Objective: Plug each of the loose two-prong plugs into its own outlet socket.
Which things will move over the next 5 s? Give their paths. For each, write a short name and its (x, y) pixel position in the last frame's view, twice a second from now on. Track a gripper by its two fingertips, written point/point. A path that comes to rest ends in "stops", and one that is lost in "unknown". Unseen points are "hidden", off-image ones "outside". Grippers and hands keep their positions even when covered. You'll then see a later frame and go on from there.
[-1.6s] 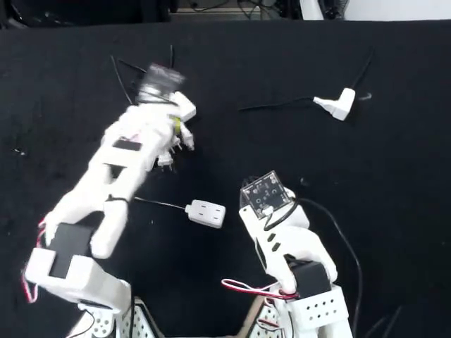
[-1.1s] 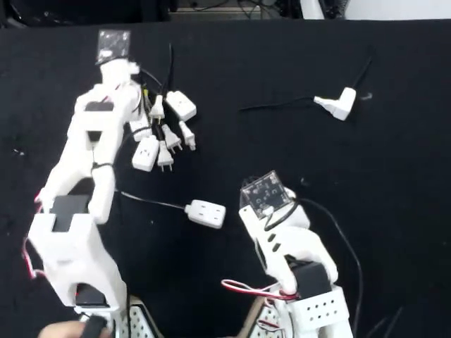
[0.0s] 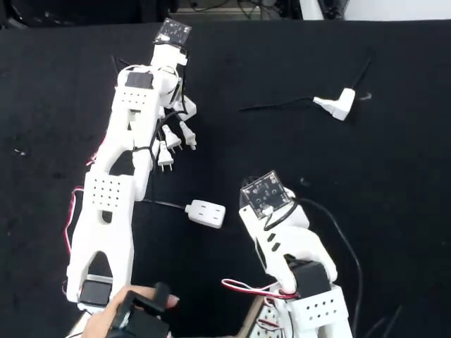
white outlet socket with black cord: (182, 106) (165, 111) (149, 115) (122, 113) (123, 113) (122, 113) (122, 113) (119, 112) (112, 111) stops
white outlet socket with black cord: (146, 153) (143, 155) (140, 158) (140, 152) (140, 152) (140, 152) (134, 152) (115, 154) (96, 159) (91, 162) (92, 163)
white outlet socket with black cord: (140, 125) (130, 130) (121, 134) (100, 142) (100, 142) (100, 142) (97, 144) (83, 151) (71, 156) hidden hidden
white two-prong plug with black cord: (157, 108) hidden hidden (70, 138) hidden hidden (68, 138) (59, 140) (48, 142) hidden hidden
white two-prong plug with black cord: (187, 135) (179, 137) (171, 138) (156, 127) (156, 127) (156, 127) (147, 128) (120, 129) (98, 131) stops
white two-prong plug with black cord: (171, 138) (163, 139) (156, 141) (147, 136) (147, 136) (147, 136) (139, 136) (127, 137) hidden (82, 143) hidden
white two-prong plug with black cord: (165, 156) (162, 156) (159, 156) (154, 141) (154, 141) (154, 141) (148, 141) (126, 142) (106, 145) (104, 148) (110, 148)
left gripper: (169, 95)/(158, 94) (148, 99)/(137, 98) (127, 102)/(117, 101) (71, 113)/(63, 114) (125, 97)/(106, 100) (156, 113)/(138, 114) (164, 125)/(147, 125) (133, 129)/(115, 131) (103, 130)/(84, 134) (89, 137)/(73, 139) (92, 156)/(80, 149)

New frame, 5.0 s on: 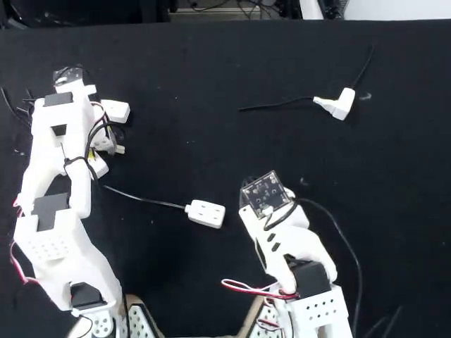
white two-prong plug with black cord: (110, 148) (110, 148) (110, 148) (110, 148) (110, 147) (109, 148) (104, 149) hidden (159, 165) (219, 187) hidden
left gripper: (92, 156)/(80, 149) (96, 154)/(84, 148) (99, 153)/(87, 146) (100, 154)/(89, 146) (101, 155)/(90, 146) (102, 155)/(92, 146) (103, 151)/(95, 144) (118, 147)/(110, 142) (161, 167)/(153, 162) (231, 182)/(222, 178) (251, 194)/(231, 183)
right gripper: (245, 180)/(252, 177) (245, 180)/(252, 177) (245, 180)/(252, 177) (245, 180)/(252, 177) (245, 180)/(252, 177) (245, 180)/(252, 177) (245, 180)/(252, 177) (247, 180)/(254, 176) (261, 177)/(268, 174) (296, 171)/(303, 170) (305, 168)/(312, 169)

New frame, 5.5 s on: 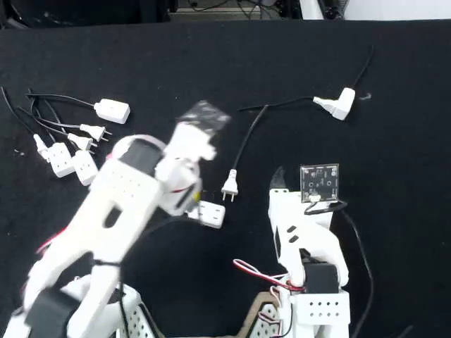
white two-prong plug with black cord: (230, 185) (229, 184) (229, 184) (229, 184) hidden hidden hidden hidden (250, 198) (261, 225) (261, 225)
left gripper: (196, 200)/(175, 192) (174, 199)/(151, 196) (168, 199)/(145, 196) (163, 198)/(140, 197) stops
right gripper: (280, 166)/(304, 170) (232, 182)/(252, 175) (231, 180)/(252, 175) (229, 177)/(252, 175) (227, 179)/(249, 178) (226, 181)/(244, 180) (231, 182)/(245, 181) (237, 183)/(250, 184) (245, 191)/(257, 191) (257, 217)/(270, 211) (269, 221)/(278, 205)

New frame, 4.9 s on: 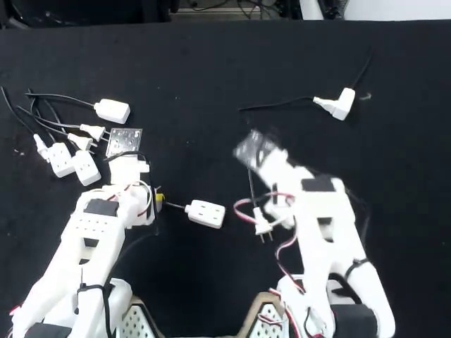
white two-prong plug with black cord: (261, 225) (255, 227) (242, 232) (239, 232) (235, 235) (238, 232) (243, 228) (243, 220) (242, 227) stops
left gripper: (161, 199)/(137, 198) (161, 199)/(137, 198) (161, 199)/(137, 198) (160, 198)/(137, 197) (159, 197)/(136, 197) (156, 196)/(133, 197) (153, 195)/(130, 196) stops
right gripper: (271, 218)/(280, 203) (259, 228)/(265, 212) (246, 232)/(252, 215) (243, 232)/(246, 216) (241, 235)/(238, 221) (243, 235)/(240, 222) (245, 234)/(246, 222) (244, 227)/(250, 215) (244, 233)/(249, 221) stops

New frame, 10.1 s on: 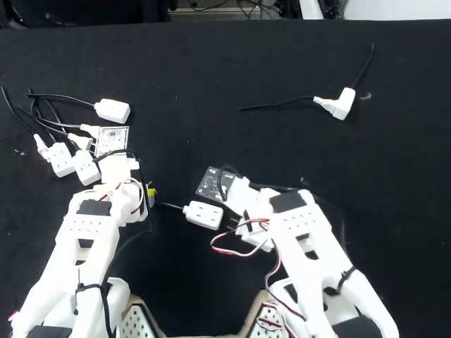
left gripper: (153, 194)/(130, 194) (153, 194)/(130, 194) (153, 194)/(130, 194) (153, 194)/(130, 194) (153, 194)/(130, 194) (153, 198)/(129, 198) (149, 184)/(122, 186) (154, 179)/(126, 178) (157, 177)/(129, 176) (159, 174)/(130, 175) (141, 164)/(113, 169)
right gripper: (245, 237)/(250, 225) (245, 237)/(250, 225) (247, 233)/(252, 222) (247, 231)/(251, 220) (247, 230)/(251, 218) (232, 217)/(236, 206) (201, 202)/(207, 191) (189, 200)/(196, 190) (188, 202)/(196, 191) (188, 203)/(196, 192) (181, 205)/(189, 194)

